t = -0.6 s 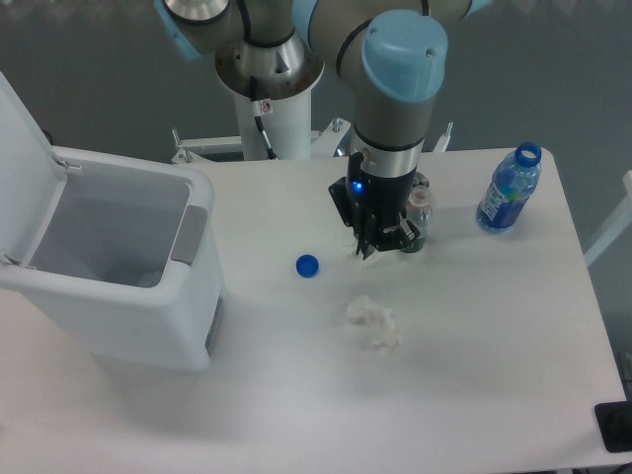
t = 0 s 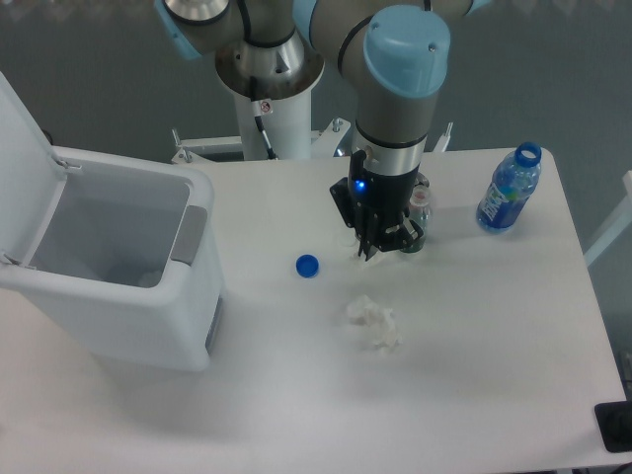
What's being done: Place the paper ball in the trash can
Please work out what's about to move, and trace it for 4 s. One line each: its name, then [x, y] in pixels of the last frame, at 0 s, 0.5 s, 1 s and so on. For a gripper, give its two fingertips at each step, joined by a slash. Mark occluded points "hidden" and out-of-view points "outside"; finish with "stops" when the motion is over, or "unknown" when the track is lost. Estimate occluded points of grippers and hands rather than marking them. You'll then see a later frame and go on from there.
small white paper ball: [369, 257] [366, 254] [363, 251] [337, 231] [253, 205] [160, 200] [107, 208] hidden hidden
gripper: [367, 256]/[367, 256] [362, 260]/[362, 260] [365, 253]/[365, 253] [339, 230]/[339, 230] [262, 193]/[262, 193] [147, 190]/[147, 190] [116, 204]/[93, 189] [129, 210]/[78, 176] [274, 215]/[213, 192]

